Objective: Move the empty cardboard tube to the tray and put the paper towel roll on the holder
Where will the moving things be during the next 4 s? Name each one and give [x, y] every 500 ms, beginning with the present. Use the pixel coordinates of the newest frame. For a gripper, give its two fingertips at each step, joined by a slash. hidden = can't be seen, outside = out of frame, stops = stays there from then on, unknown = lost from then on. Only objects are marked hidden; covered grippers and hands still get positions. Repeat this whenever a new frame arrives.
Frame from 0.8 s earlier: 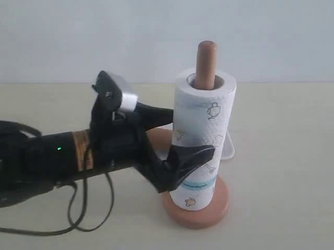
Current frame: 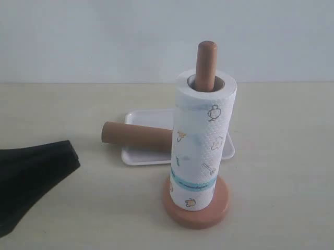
robot's left gripper: [70, 149]/[71, 152] [63, 145]/[64, 149] outside outside outside outside outside stops

